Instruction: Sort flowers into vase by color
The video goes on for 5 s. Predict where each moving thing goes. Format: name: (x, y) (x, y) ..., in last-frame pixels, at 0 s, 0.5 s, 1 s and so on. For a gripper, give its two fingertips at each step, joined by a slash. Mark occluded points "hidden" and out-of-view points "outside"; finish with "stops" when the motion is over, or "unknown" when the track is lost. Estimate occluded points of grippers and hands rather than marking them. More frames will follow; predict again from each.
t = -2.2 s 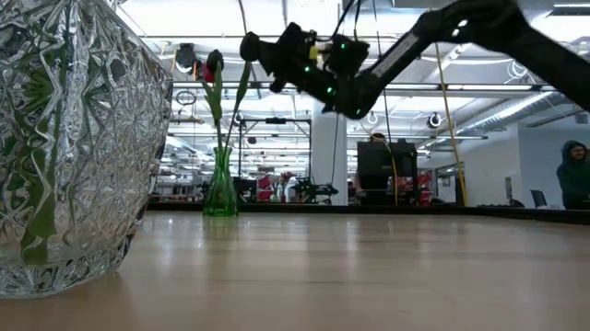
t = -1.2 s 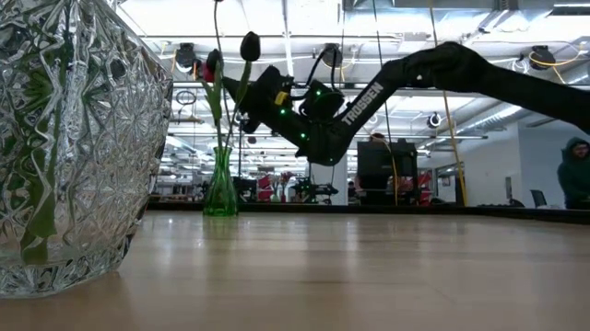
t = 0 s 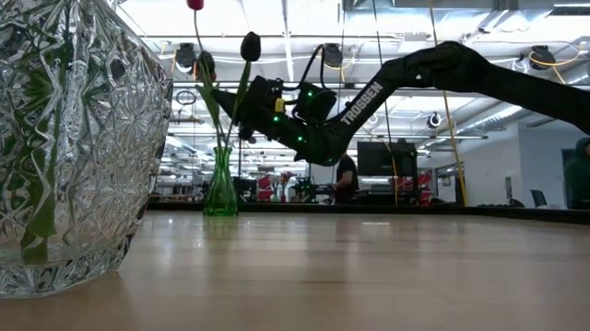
red tulip with bare stem: (208, 72) (205, 75) (213, 81) (203, 82) (182, 81) stops
robot's right gripper: (214, 88)/(214, 88) (211, 95)/(211, 95) (220, 100)/(220, 100) (222, 99)/(221, 102) (234, 84)/(232, 87) (245, 41)/(243, 44) (245, 16)/(246, 18) (229, 21)/(231, 21) (295, 25)/(296, 27) (374, 42)/(374, 42) (390, 82)/(390, 82)

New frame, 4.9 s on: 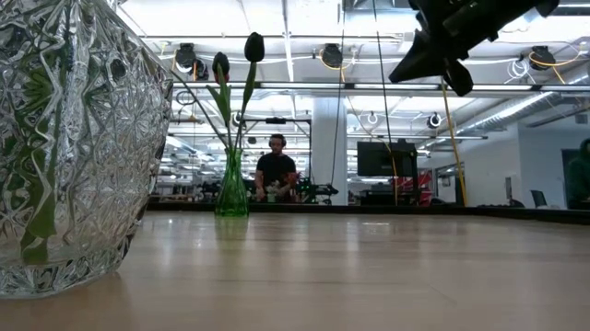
red tulip with bare stem: (182, 81) (182, 81) (182, 81) (186, 79) (191, 77) (199, 74) (200, 74) (195, 76) (190, 78) stops
robot's left gripper: (159, 91)/(159, 80) (153, 99)/(161, 91) (164, 92)/(174, 85) (174, 90)/(181, 84) (182, 72)/(184, 69) (191, 80)/(193, 79) (194, 68)/(196, 67) (194, 70)/(195, 69) (198, 70)/(202, 65) (188, 99)/(191, 93) (179, 83)/(185, 79)
robot's right gripper: (390, 79)/(390, 79) (389, 89)/(389, 89) stops

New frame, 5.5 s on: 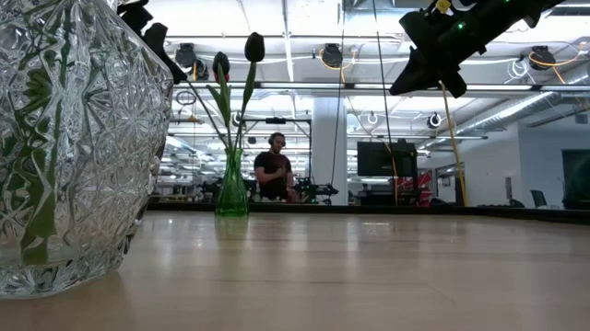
red tulip with bare stem: (186, 80) (194, 91) (202, 101) (211, 108) (221, 113) (227, 117) (228, 116) (232, 116) (235, 118) stops
tall black tulip: (244, 103) (244, 110) (243, 117) stops
short black tulip: (226, 113) (220, 115) (214, 116) stops
short red tulip with leaves: (226, 118) (219, 119) (213, 120) stops
robot's left gripper: (177, 83)/(184, 79) (182, 73)/(187, 69) (188, 68)/(188, 67) (211, 65)/(211, 64) (219, 88)/(219, 87) (225, 111)/(228, 109) (221, 107)/(231, 100) (198, 81)/(209, 70) (183, 51)/(191, 36) (164, 64)/(159, 47) (167, 54)/(143, 32)

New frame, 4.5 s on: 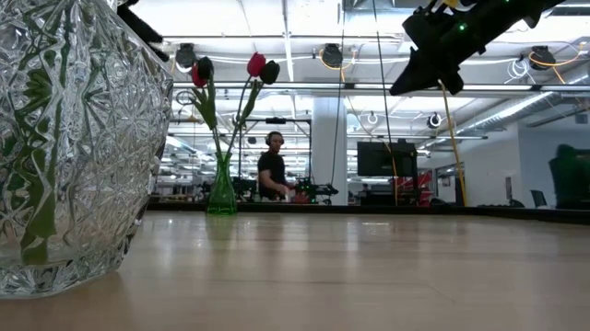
robot's left gripper: (164, 64)/(159, 47) (167, 54)/(143, 32) (132, 29)/(94, 2) (129, 41)/(92, 15) stops
robot's right gripper: (390, 93)/(391, 93) (388, 91)/(389, 91) (389, 92)/(389, 92) (388, 91)/(389, 92) (392, 94)/(392, 95) (384, 124)/(384, 124) (412, 134)/(412, 134) (460, 84)/(460, 84) (465, 100)/(465, 100) stops

